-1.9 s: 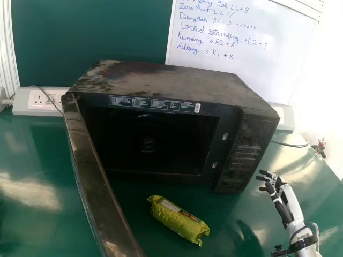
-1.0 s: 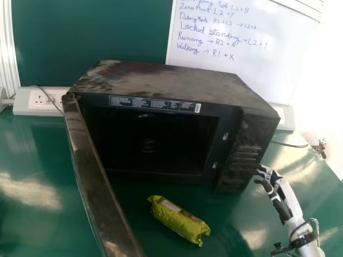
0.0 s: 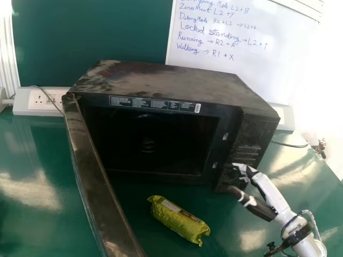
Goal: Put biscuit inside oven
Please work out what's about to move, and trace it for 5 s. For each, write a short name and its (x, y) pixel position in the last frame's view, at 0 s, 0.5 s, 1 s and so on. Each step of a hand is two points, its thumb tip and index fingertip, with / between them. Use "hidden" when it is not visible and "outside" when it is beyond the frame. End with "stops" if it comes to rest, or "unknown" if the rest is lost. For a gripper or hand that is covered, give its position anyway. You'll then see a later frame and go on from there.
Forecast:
right robot hand: (229, 188)/(225, 165) (207, 199)/(213, 169) (193, 206)/(205, 176) (183, 215)/(197, 185) (177, 226)/(191, 193) (172, 234)/(186, 199) (168, 234)/(185, 199) (167, 236)/(183, 199) (165, 242)/(178, 206) (162, 245)/(176, 210) (161, 241)/(176, 209)

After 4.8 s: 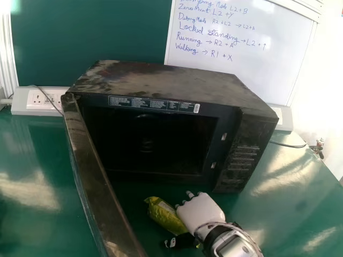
green biscuit packet: (175, 221) (175, 220) (175, 219) (174, 217) (173, 214) (172, 205) (171, 193) (169, 185) (164, 179) (158, 172) (155, 165)
right robot hand: (160, 244)/(176, 209) (162, 237)/(176, 207) (163, 231)/(176, 205) (163, 226)/(176, 204) (163, 224)/(177, 202) (163, 215)/(177, 195) (162, 203)/(177, 182) (160, 196)/(176, 174) (155, 189)/(172, 168) (150, 181)/(166, 161) (146, 175)/(162, 155)

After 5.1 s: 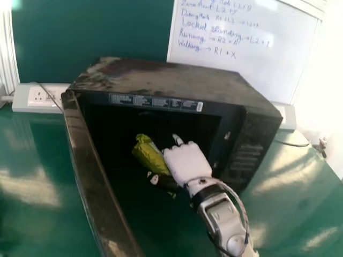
green biscuit packet: (154, 163) (152, 156) (149, 151) (147, 147) (147, 142) (145, 138) (144, 134) (144, 132) (143, 133) (143, 143) (143, 145)
right robot hand: (146, 172)/(162, 153) (143, 165)/(160, 146) (140, 159)/(157, 142) (138, 155)/(154, 137) (138, 149)/(153, 133) (137, 145)/(153, 130) (136, 141)/(151, 126) (135, 139)/(151, 124) (135, 139)/(150, 122) (132, 138)/(146, 117) (132, 141)/(145, 119)

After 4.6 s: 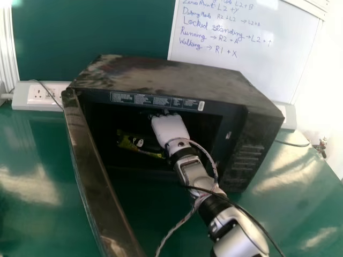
left robot hand: outside outside outside outside outside outside outside outside (0, 180)/(11, 168) (0, 183)/(17, 170) (13, 189)/(33, 177)
right robot hand: (131, 138)/(145, 116) (132, 142)/(146, 120) (132, 146)/(146, 124) (133, 152)/(147, 129) (133, 162)/(147, 136) (140, 175)/(156, 146) (149, 185)/(166, 154) (176, 180)/(191, 153) (208, 173)/(220, 151) (237, 164)/(250, 150) (254, 164)/(262, 159)

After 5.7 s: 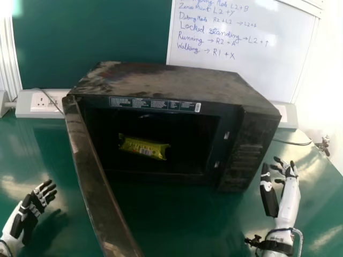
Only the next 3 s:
green biscuit packet: (144, 148) (148, 148) (155, 150) hidden hidden hidden hidden
black microwave door: (99, 190) (103, 190) (136, 188) (161, 176) (171, 161) (172, 155) (173, 153)
left robot hand: (29, 195)/(51, 180) (53, 192)/(75, 181) (65, 188)/(89, 176) (75, 185)/(98, 175) (82, 183)/(103, 175) (88, 179)/(108, 172) (95, 173)/(115, 167)
right robot hand: (265, 163)/(270, 166) (270, 160)/(273, 166) (278, 159)/(278, 165) (284, 161)/(280, 167) (291, 164)/(282, 167) (297, 168)/(282, 169) (297, 172)/(281, 172)

